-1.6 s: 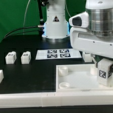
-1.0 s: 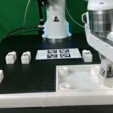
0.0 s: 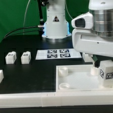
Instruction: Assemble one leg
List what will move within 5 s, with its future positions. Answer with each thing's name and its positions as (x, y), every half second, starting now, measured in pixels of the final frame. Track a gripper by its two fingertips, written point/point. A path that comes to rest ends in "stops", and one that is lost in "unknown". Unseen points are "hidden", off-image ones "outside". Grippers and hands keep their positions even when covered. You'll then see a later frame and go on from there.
gripper: (99, 68)/outside (98, 71)/outside (100, 73)/outside (102, 72)/(112, 70) (100, 72)/(112, 71) (100, 70)/(110, 73) (104, 69)/(110, 74) (102, 67)/outside (97, 69)/outside (95, 73)/outside (94, 74)/outside

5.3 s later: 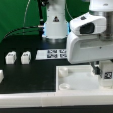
gripper: (96, 74)/outside (101, 74)/(112, 72) (100, 73)/(111, 74) (101, 71)/(109, 76) (101, 71)/(108, 77) (98, 69)/(112, 79) (95, 69)/outside (93, 72)/outside (97, 72)/outside (100, 71)/(111, 71) (100, 70)/(111, 73)

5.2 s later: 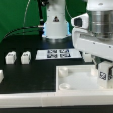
gripper: (102, 70)/(111, 73) (105, 69)/(111, 74) (102, 67)/outside (97, 69)/outside (96, 71)/outside (95, 73)/outside (101, 73)/(112, 72) (101, 72)/(112, 72) (102, 71)/(112, 74) (104, 70)/(110, 75) (104, 69)/(111, 77)

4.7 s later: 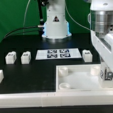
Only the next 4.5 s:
gripper: (106, 70)/(109, 75) (103, 68)/(112, 78) (97, 69)/outside (95, 72)/outside (94, 74)/outside (101, 73)/(112, 73) (101, 73)/(112, 73) (100, 72)/(111, 74) (102, 71)/(108, 75) (104, 70)/(104, 75)

